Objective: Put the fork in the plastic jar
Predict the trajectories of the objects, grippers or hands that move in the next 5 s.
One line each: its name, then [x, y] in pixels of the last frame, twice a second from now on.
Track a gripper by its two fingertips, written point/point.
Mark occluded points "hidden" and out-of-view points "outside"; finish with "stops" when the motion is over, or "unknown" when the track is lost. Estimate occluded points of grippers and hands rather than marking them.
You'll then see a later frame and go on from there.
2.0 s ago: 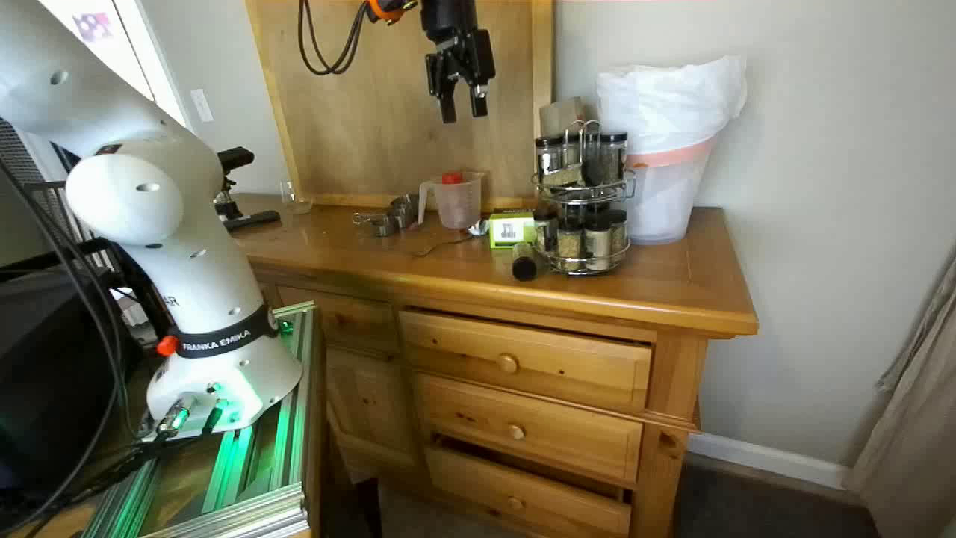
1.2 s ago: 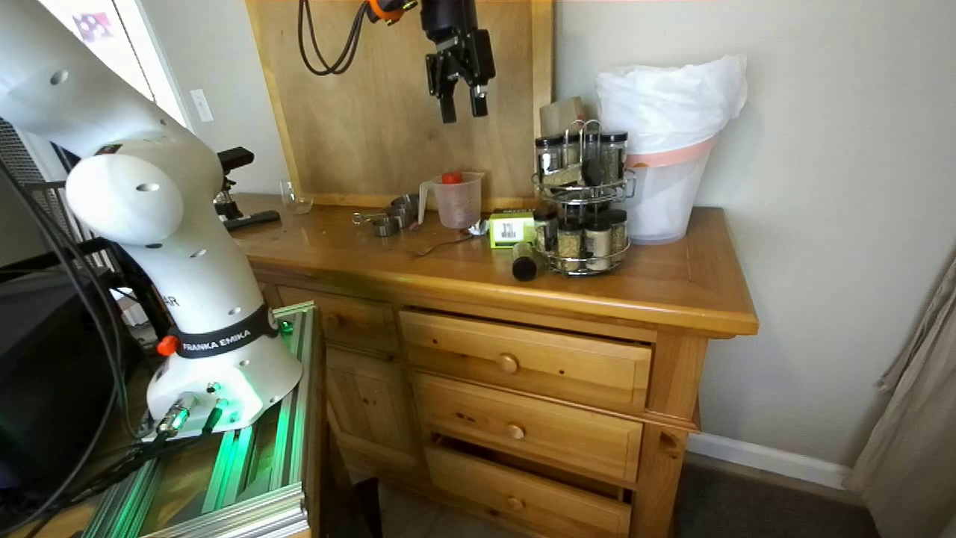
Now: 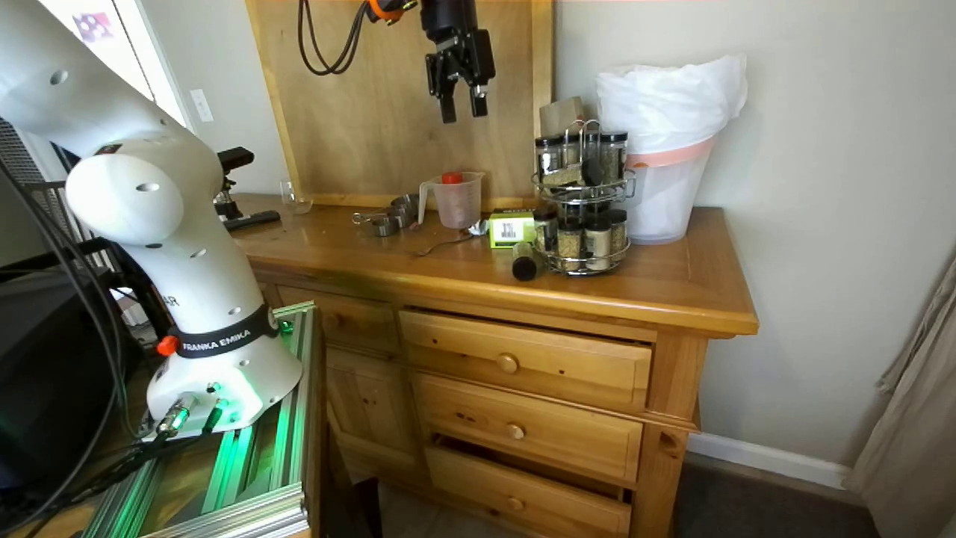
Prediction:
metal fork: [445, 244] [445, 244] [445, 244] [445, 244] [445, 244] [445, 244] [445, 244] [445, 244] [444, 244] [442, 245] [415, 248]
gripper: [480, 115]/[453, 122] [480, 115]/[453, 122] [467, 111]/[439, 119] [451, 108]/[425, 117] [418, 159]/[389, 154] [402, 189]/[373, 178] [433, 210]/[408, 197] [448, 239]/[428, 227] [447, 250]/[435, 244] [438, 249]/[435, 248] [411, 251]/[409, 250]

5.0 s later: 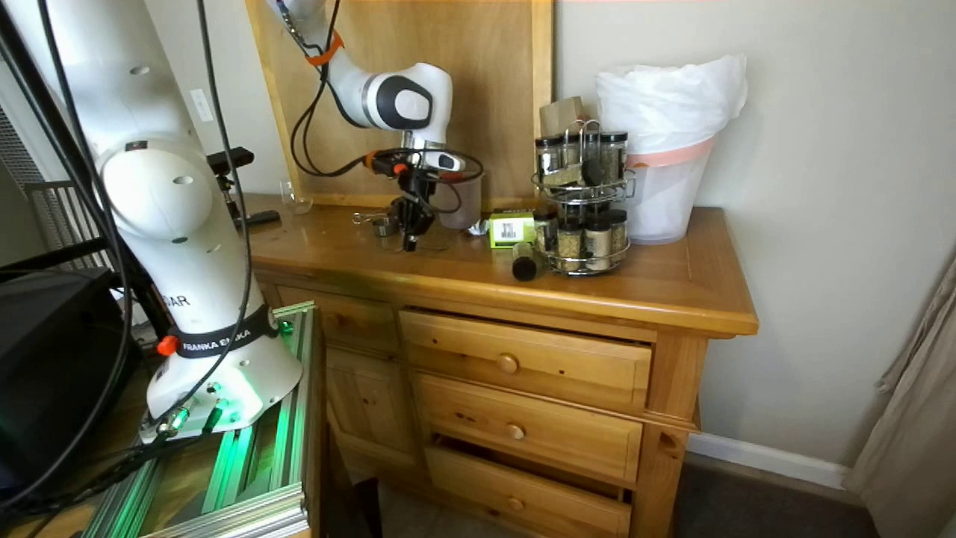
metal fork: [415, 248] [405, 227] [439, 168] [444, 152] [444, 143] [443, 134] [435, 134] [426, 133] [420, 129] [422, 115] [430, 114]
gripper: [411, 251]/[409, 250] [403, 225]/[401, 224] [437, 168]/[435, 167] [448, 144]/[445, 144] [423, 134]/[421, 133] [443, 130]/[441, 129] [451, 123]/[449, 123] [422, 132]/[420, 131] [419, 134]/[417, 133] [419, 108]/[417, 107] [429, 106]/[426, 105]

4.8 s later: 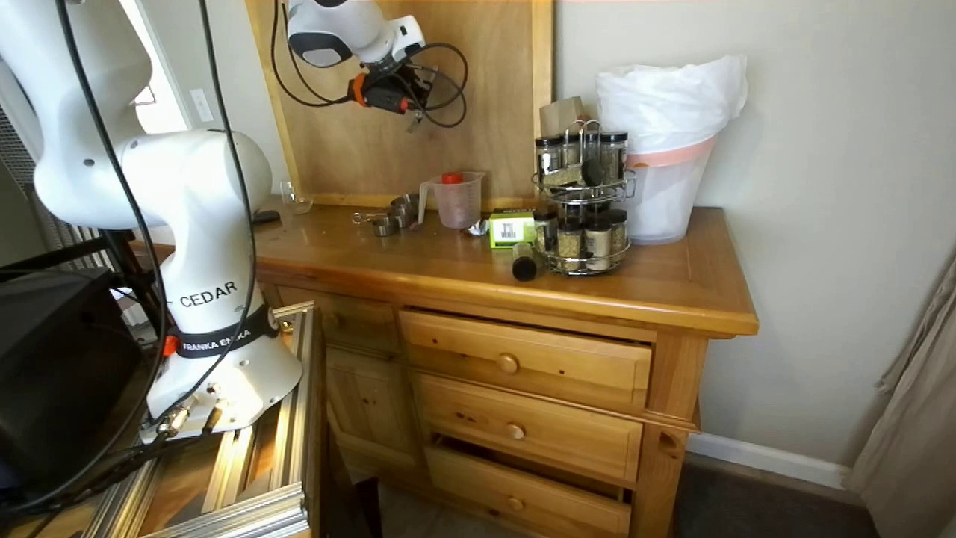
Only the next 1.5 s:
metal fork: [426, 111] [435, 119] [448, 141] [461, 164]
gripper: [423, 105]/[421, 104] [434, 118]/[432, 117] [441, 144]/[439, 143] [455, 155]/[448, 153]

